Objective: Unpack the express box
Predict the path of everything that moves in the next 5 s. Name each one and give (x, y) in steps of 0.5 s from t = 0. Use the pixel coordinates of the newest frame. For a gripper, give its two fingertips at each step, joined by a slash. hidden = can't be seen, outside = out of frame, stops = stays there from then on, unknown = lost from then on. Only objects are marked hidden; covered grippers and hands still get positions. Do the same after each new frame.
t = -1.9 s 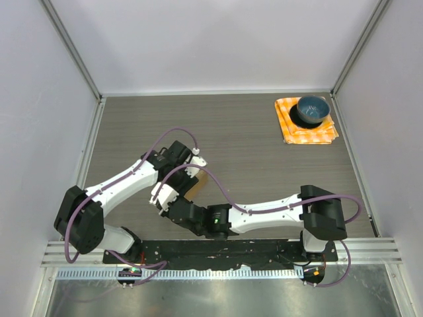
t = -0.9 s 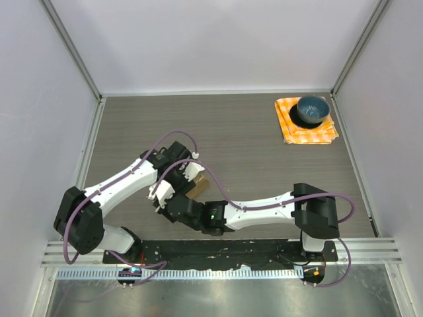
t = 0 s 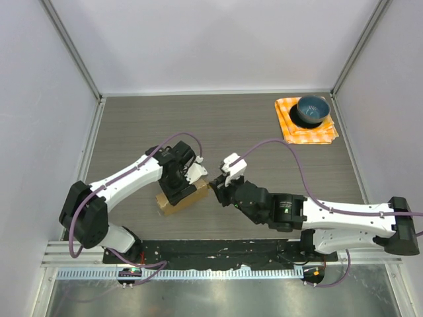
brown cardboard box: (182, 197) (182, 197) (182, 197) (182, 197) (182, 197) (182, 199) (182, 201) (182, 201) (182, 202) (183, 205) (184, 207)
yellow utility knife: hidden hidden (253, 192) (259, 204) (259, 204) hidden hidden hidden hidden hidden hidden
robot's left gripper: (169, 192)/(175, 204) (171, 187)/(179, 201) (178, 180)/(187, 196) (183, 182)/(190, 196) (187, 185)/(190, 191) (187, 189)/(188, 194) (181, 187)/(187, 206) (180, 187)/(186, 207) (178, 187)/(185, 207) (181, 193)/(183, 208) (181, 195)/(180, 217)
robot's right gripper: (212, 181)/(215, 179) (244, 173)/(248, 173) (243, 176)/(256, 180) (250, 164)/(267, 165) (215, 203)/(228, 193) (202, 195)/(213, 182) (198, 207)/(206, 193) (199, 204)/(207, 189) (202, 203)/(211, 188) (202, 203)/(210, 188) (201, 204)/(207, 187)

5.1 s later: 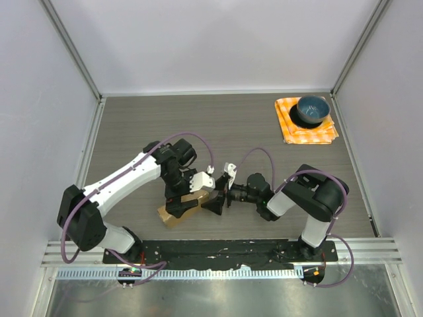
brown cardboard box: (184, 207) (184, 207) (183, 207) (183, 208) (183, 206) (186, 203) (184, 199) (181, 200) (177, 201) (178, 198) (178, 202)
robot's left gripper: (181, 196)/(180, 217) (180, 193)/(184, 214) (178, 198)/(177, 213) (177, 198)/(175, 214) (179, 200)/(177, 211) (186, 195)/(184, 206) (187, 184)/(186, 208) (189, 177)/(189, 204) (188, 171)/(192, 197) (185, 168)/(189, 193) (180, 163)/(185, 186)
robot's right gripper: (202, 205)/(207, 188) (204, 209)/(210, 192) (204, 209)/(209, 191) (205, 211)/(209, 194) (200, 215)/(203, 198) (195, 212)/(197, 198) (193, 208)/(194, 195) (191, 210)/(193, 197) stops

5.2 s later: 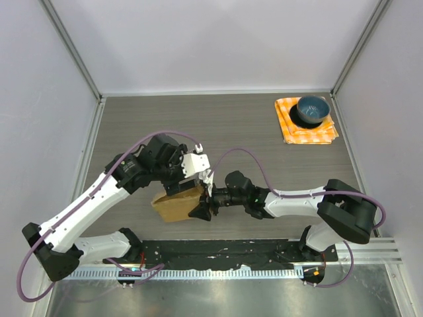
brown cardboard box: (178, 203) (177, 203) (178, 205) (189, 182) (186, 175) (188, 176) (188, 177) (185, 180) (184, 184) (184, 188) (186, 187)
small purple item: hidden hidden hidden (198, 174) (199, 173) (199, 175) hidden hidden hidden (196, 184) (209, 175)
robot's left gripper: (178, 163)/(184, 185) (173, 172)/(178, 193) (170, 198)/(170, 198) (165, 167)/(165, 168) (169, 163)/(170, 166) (177, 177)/(178, 177) (177, 178)/(178, 178) (175, 180)/(175, 180) (175, 181)/(175, 181) (171, 183)/(172, 184) (171, 183)/(171, 183)
robot's right gripper: (189, 215)/(191, 203) (192, 216)/(194, 203) (194, 215)/(196, 201) (206, 194)/(218, 172) (208, 203)/(220, 183) (188, 194)/(203, 176) (189, 180)/(204, 166) (194, 182)/(202, 173) (191, 177)/(196, 172) (195, 184)/(200, 178) (213, 176)/(219, 170)

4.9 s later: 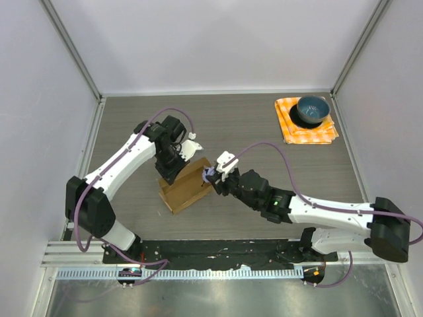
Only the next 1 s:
robot's left gripper: (171, 183)/(172, 183) (168, 184)/(173, 190) (168, 178)/(181, 195)
robot's right gripper: (208, 175)/(214, 169) (247, 179)/(254, 177) (242, 178)/(257, 175)

